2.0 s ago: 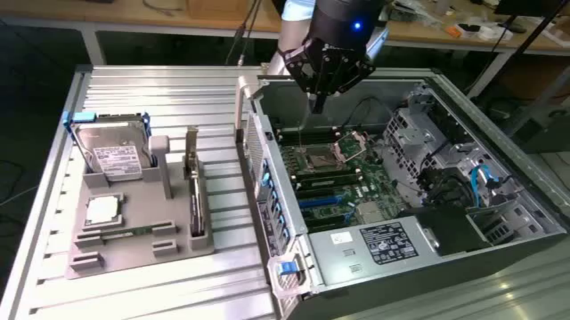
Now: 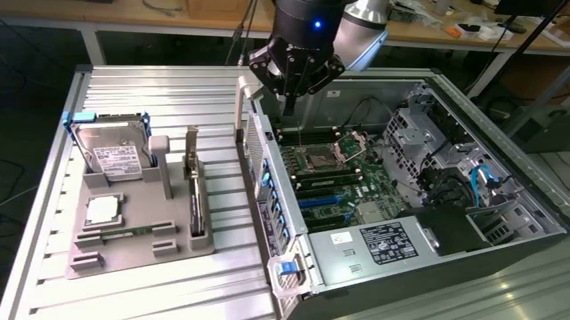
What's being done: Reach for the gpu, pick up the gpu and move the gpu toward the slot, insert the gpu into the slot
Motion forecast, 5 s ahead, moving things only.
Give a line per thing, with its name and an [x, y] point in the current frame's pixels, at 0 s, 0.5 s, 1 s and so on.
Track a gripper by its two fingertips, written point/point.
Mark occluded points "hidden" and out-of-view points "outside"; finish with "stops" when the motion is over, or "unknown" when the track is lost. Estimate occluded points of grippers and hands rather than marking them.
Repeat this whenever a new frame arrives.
gripper: [286, 111]/[286, 111] [279, 112]/[278, 112] [274, 113]/[273, 113] [267, 114]/[267, 114] [262, 114]/[261, 114] [255, 115]/[255, 115] [246, 116]/[246, 116] [239, 117]/[238, 117] [230, 117]/[230, 117] [222, 118]/[222, 118] [215, 119]/[214, 119]

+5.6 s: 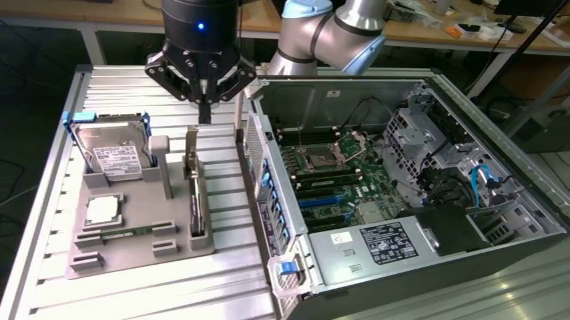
gripper: [205, 120]/[205, 120] [198, 120]/[197, 120] [190, 121]/[190, 121] [187, 122]/[186, 122] [187, 122]/[186, 122] [189, 122]/[184, 122] [198, 121]/[174, 121] [205, 120]/[167, 120] [207, 122]/[165, 122] [206, 127]/[165, 127] [206, 132]/[165, 133]

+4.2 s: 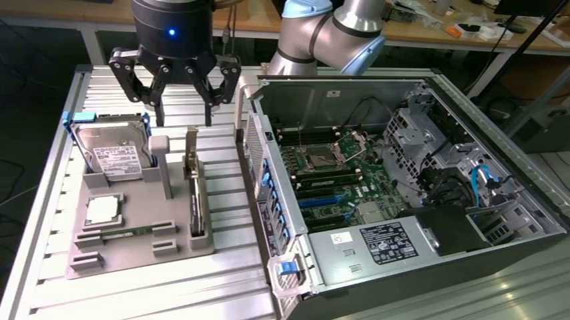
gripper: [207, 123]/[165, 124] [206, 129]/[165, 130] [206, 134]/[165, 135] [206, 138]/[166, 139] [206, 142]/[166, 143] [206, 145]/[166, 147] [206, 149]/[167, 151] [206, 152]/[167, 155] [206, 157]/[167, 159] [206, 161]/[167, 164] [206, 165]/[167, 168]

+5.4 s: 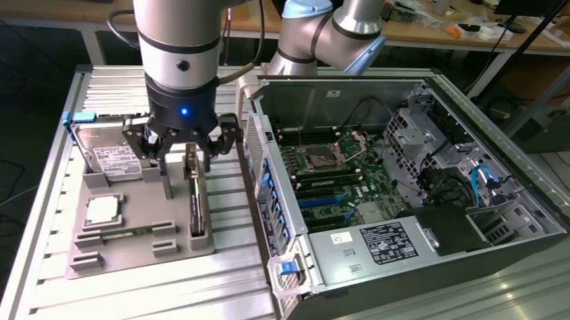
gripper: [206, 168]/[168, 171] [206, 171]/[168, 174] [206, 174]/[169, 177] [207, 176]/[170, 180] [208, 178]/[171, 182] [209, 181]/[173, 185] [211, 184]/[176, 189] [212, 187]/[177, 192] stops

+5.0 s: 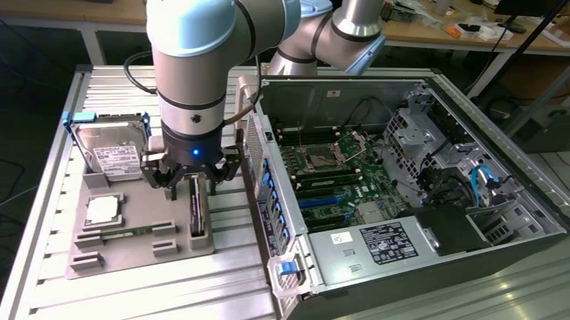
gripper: [212, 191]/[178, 195] [212, 191]/[178, 195] [210, 191]/[181, 195] [203, 193]/[188, 195] [201, 194]/[191, 195] [201, 193]/[191, 195] [201, 193]/[191, 195] [201, 193]/[190, 195] [201, 190]/[190, 192] [200, 186]/[190, 188] [200, 183]/[189, 185]

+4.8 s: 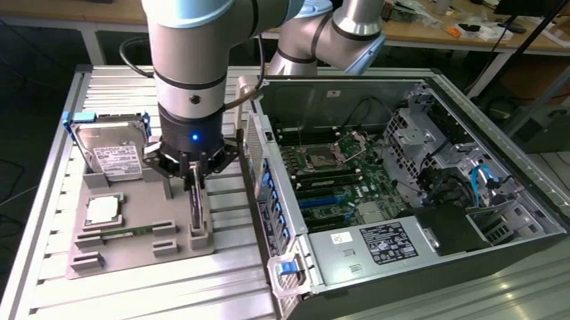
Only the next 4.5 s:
graphics card: [194, 176] [193, 172] [193, 169] [192, 165] [191, 161] [191, 155] [191, 148] [190, 141] [190, 134] [189, 129]
gripper: [200, 185]/[189, 186] [200, 181]/[189, 182] [199, 177]/[188, 178] [199, 171]/[187, 173] [198, 164]/[186, 165] [198, 157]/[185, 158] [197, 148]/[184, 149] [197, 141]/[183, 142] [196, 133]/[182, 134] [196, 126]/[182, 127]

